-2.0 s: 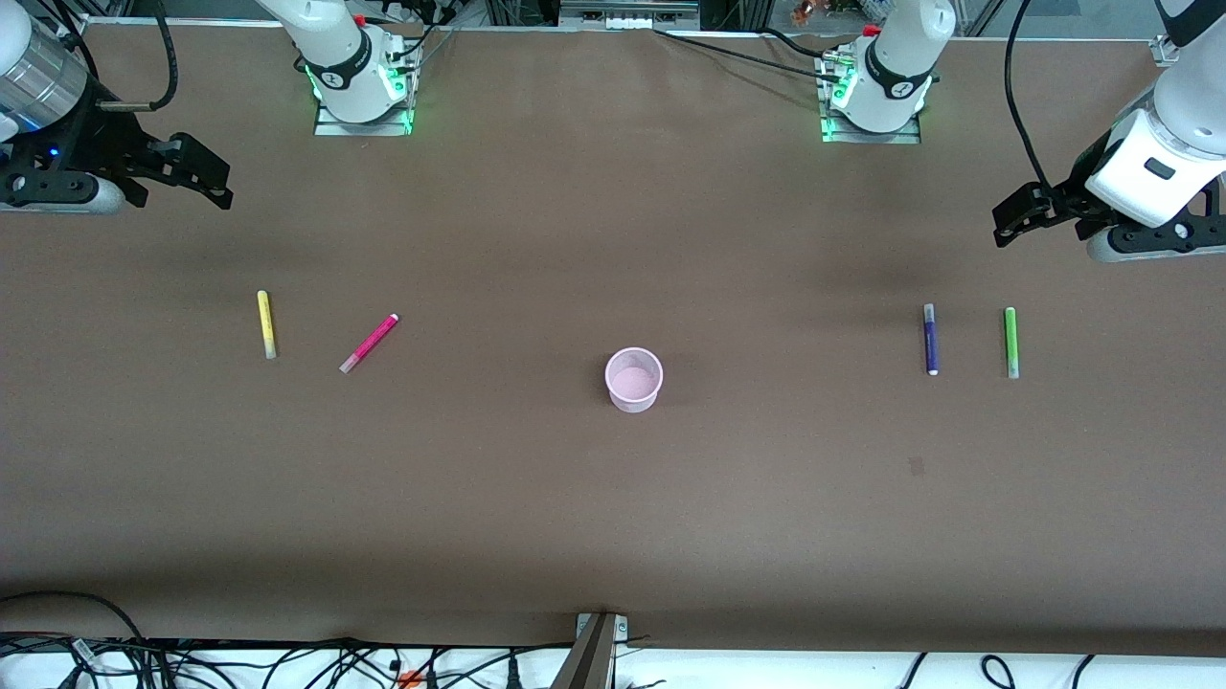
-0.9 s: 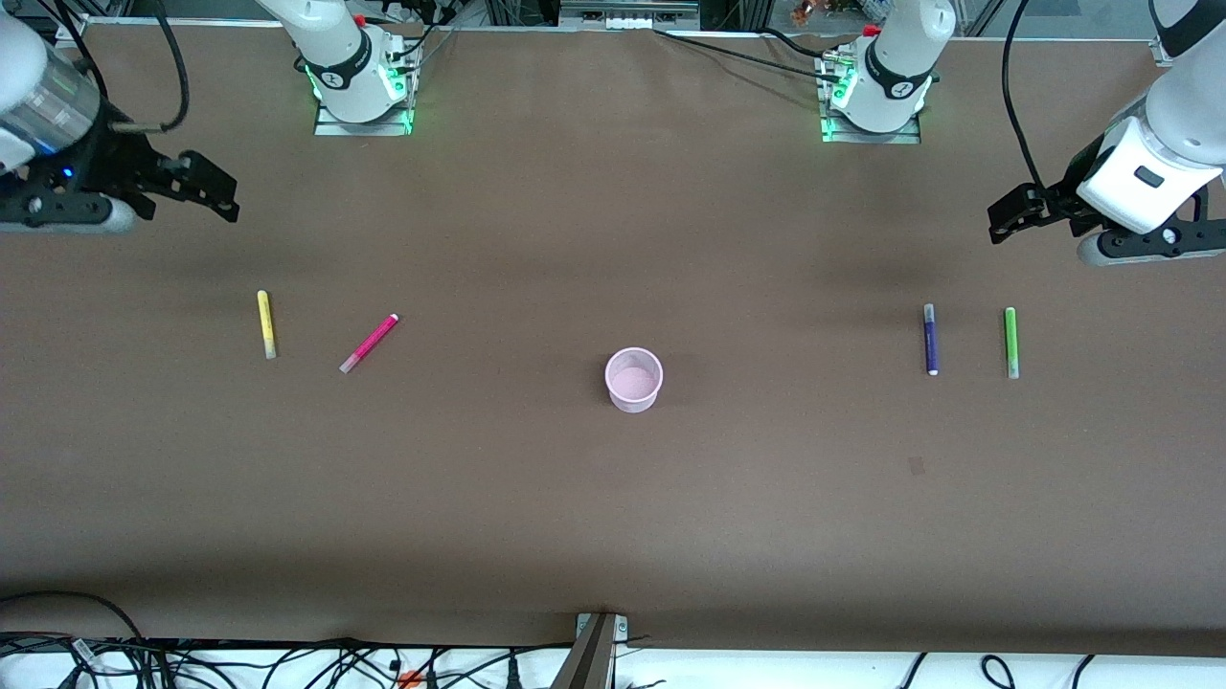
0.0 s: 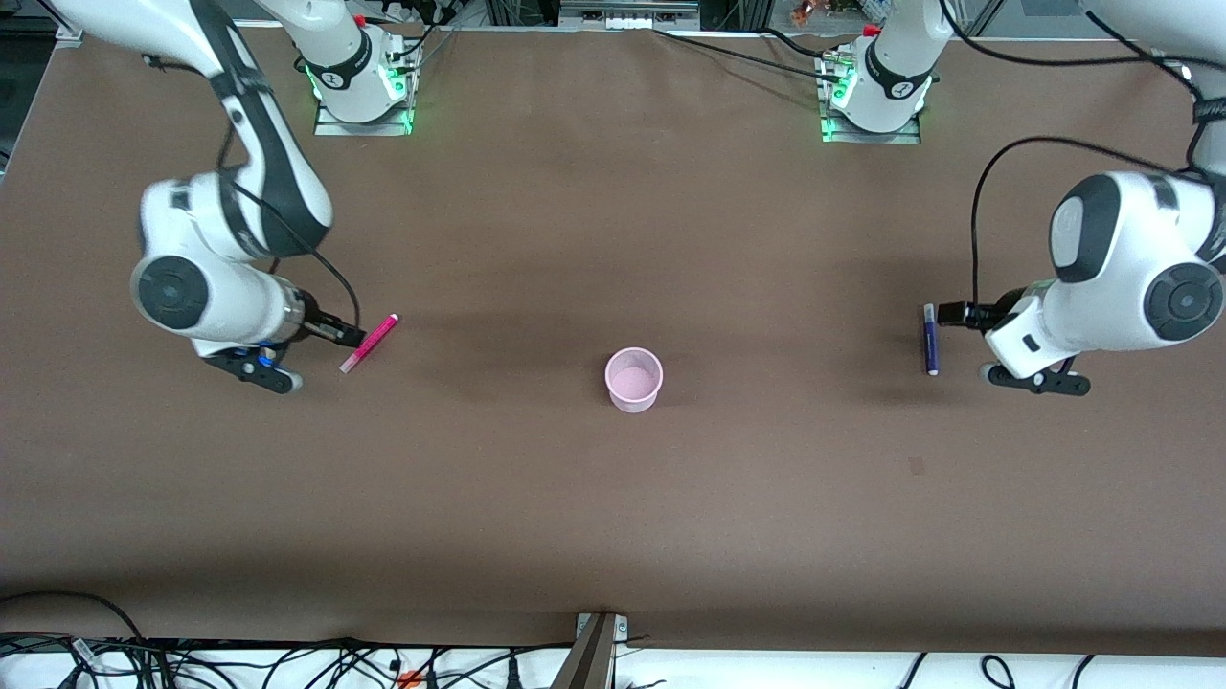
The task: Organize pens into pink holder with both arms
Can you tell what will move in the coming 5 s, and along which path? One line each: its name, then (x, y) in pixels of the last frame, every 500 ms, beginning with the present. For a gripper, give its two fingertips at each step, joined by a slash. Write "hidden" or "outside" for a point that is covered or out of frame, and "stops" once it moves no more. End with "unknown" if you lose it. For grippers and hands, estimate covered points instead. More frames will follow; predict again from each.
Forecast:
pink pen: (370, 343) (370, 343) (370, 343) (370, 343) (370, 343) (366, 340) (372, 334) (419, 320) (458, 323) stops
purple pen: (931, 339) (931, 339) (931, 339) (931, 339) (944, 344) (896, 341) (776, 344) (663, 365) (615, 362) (627, 363) (628, 368)
robot's left gripper: (944, 315)/(1002, 323) (918, 349)/(971, 358) (913, 358)/(947, 364) (924, 362)/(934, 364) (938, 370)/(949, 371) (891, 367)/(901, 370) (762, 363)/(767, 371) (639, 369)/(641, 381) (595, 359)/(596, 371) (612, 361)/(611, 372) (612, 348)/(610, 375)
robot's right gripper: (301, 310)/(352, 333) (358, 304)/(395, 331) (370, 305)/(399, 327) (378, 311)/(397, 325) (384, 316)/(391, 321) (381, 311)/(388, 316) (393, 296)/(400, 302) (442, 285)/(448, 292) (476, 294)/(480, 303) stops

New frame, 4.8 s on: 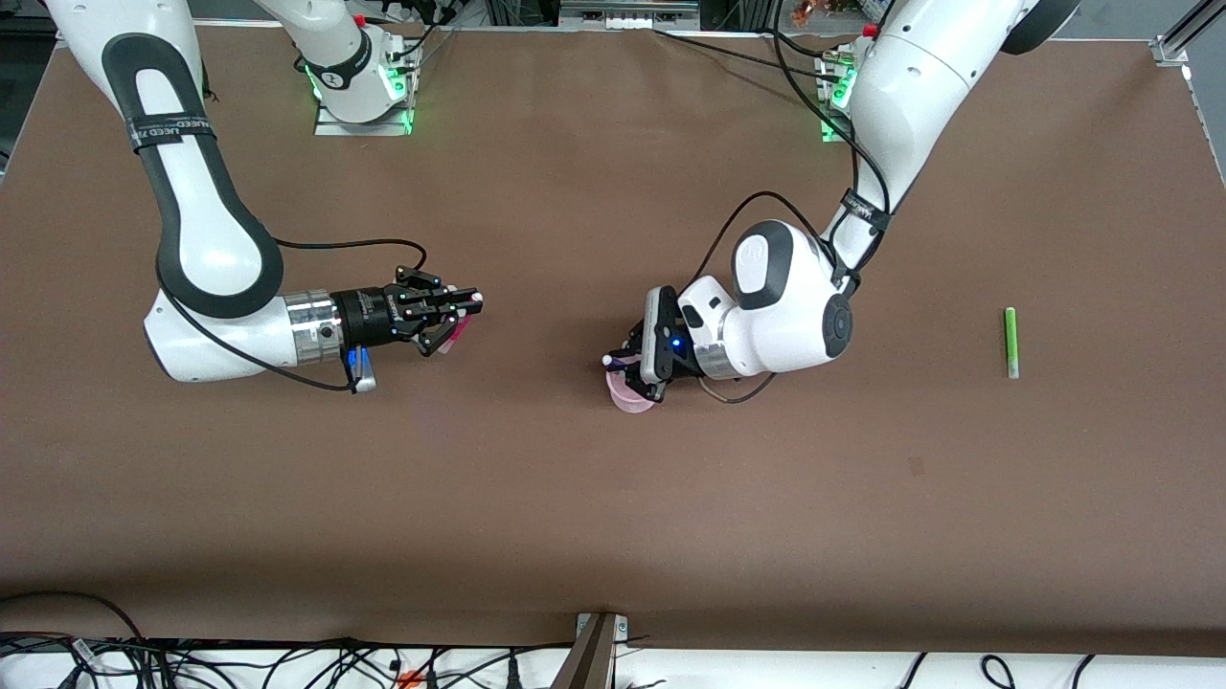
pink pen: (460, 323) (464, 323) (520, 318) (630, 336) (657, 347) (661, 356) (646, 375) stops
robot's left gripper: (612, 357)/(611, 370) (616, 329)/(616, 382) (727, 292)/(737, 355) (887, 281)/(913, 342) (984, 270)/(1039, 328) (1018, 242)/(1103, 274) (1082, 237)/(1173, 248) (1087, 241)/(1177, 248) (1079, 242)/(1168, 249) stops
robot's right gripper: (476, 295)/(480, 304) (479, 297)/(483, 307) (541, 305)/(543, 315) (647, 328)/(647, 339) (692, 339)/(692, 351) (682, 349)/(683, 359) (670, 348)/(672, 388) (594, 342)/(617, 382) (562, 336)/(593, 369) (562, 336)/(593, 369) (510, 336)/(554, 357)

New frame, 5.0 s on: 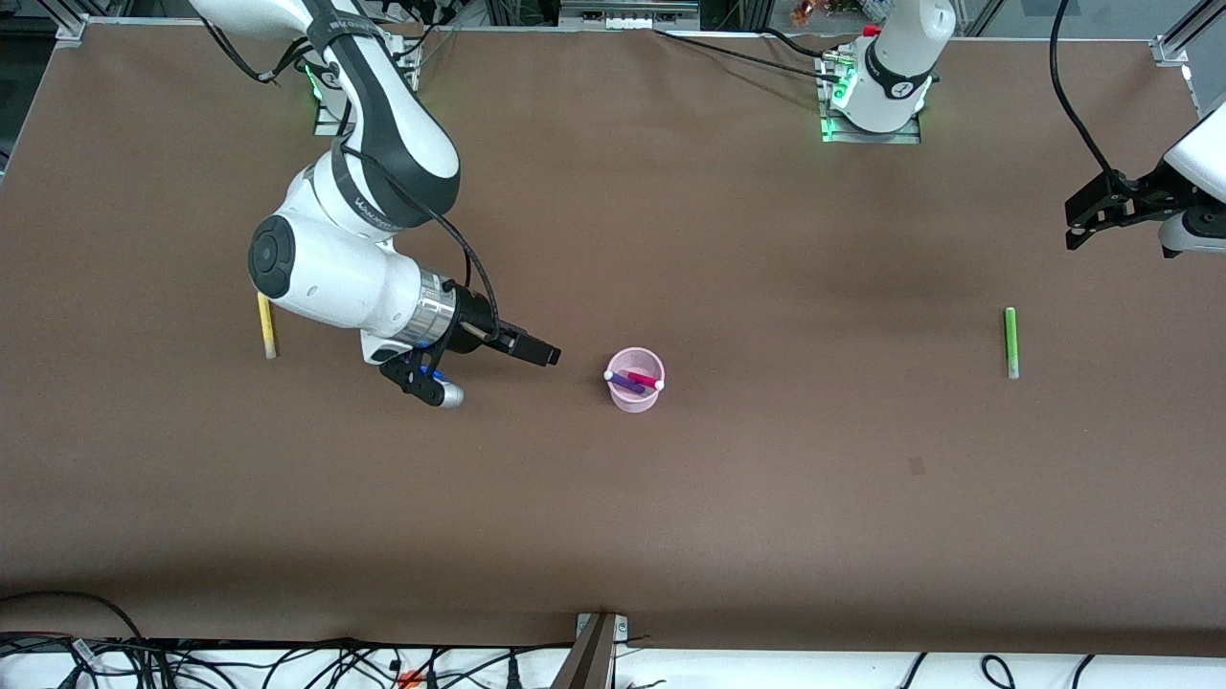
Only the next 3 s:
robot's right gripper: (510, 336)/(554, 357) (506, 336)/(551, 355) (506, 336)/(551, 355) (493, 339)/(542, 352) (259, 291)/(321, 290) (222, 243)/(289, 238) (189, 226)/(262, 222)

